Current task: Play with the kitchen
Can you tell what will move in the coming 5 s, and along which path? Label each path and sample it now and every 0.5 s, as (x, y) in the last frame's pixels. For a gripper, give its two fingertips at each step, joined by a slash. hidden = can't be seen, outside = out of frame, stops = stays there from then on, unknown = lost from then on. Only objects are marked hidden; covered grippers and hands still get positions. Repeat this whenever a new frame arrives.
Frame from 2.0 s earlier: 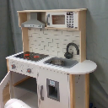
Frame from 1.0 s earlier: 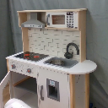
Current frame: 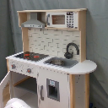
white oven door with window: (4, 96) (4, 96) (4, 96) (4, 96) (4, 96) (4, 96) (4, 96) (8, 96) (11, 96) (19, 95) (23, 94)
robot gripper: outside outside outside outside outside outside outside outside (9, 86)/(10, 98) (17, 84)/(18, 95) (21, 81)/(22, 93)

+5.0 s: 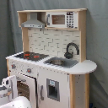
robot gripper: (21, 81)/(22, 93) (21, 80)/(22, 91) (18, 78)/(20, 90) (18, 77)/(20, 89) (18, 75)/(21, 87) (17, 73)/(20, 84) (16, 71)/(20, 82) (14, 71)/(20, 81) (14, 72)/(20, 80) (15, 72)/(23, 79) (14, 69)/(21, 75)

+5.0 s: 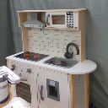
robot gripper: (14, 69)/(21, 75) (11, 67)/(19, 71) (10, 66)/(18, 70) (10, 66)/(18, 69) (9, 66)/(17, 68) (10, 66)/(16, 68) (11, 66)/(15, 67) (12, 66)/(15, 67) (12, 66)/(15, 67) stops

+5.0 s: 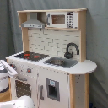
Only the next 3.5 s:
robot gripper: (12, 65)/(15, 68) (12, 65)/(15, 68) (12, 64)/(15, 69) (13, 64)/(14, 69) (13, 64)/(14, 69) (12, 62)/(14, 70) (11, 60)/(13, 70) (9, 60)/(12, 71)

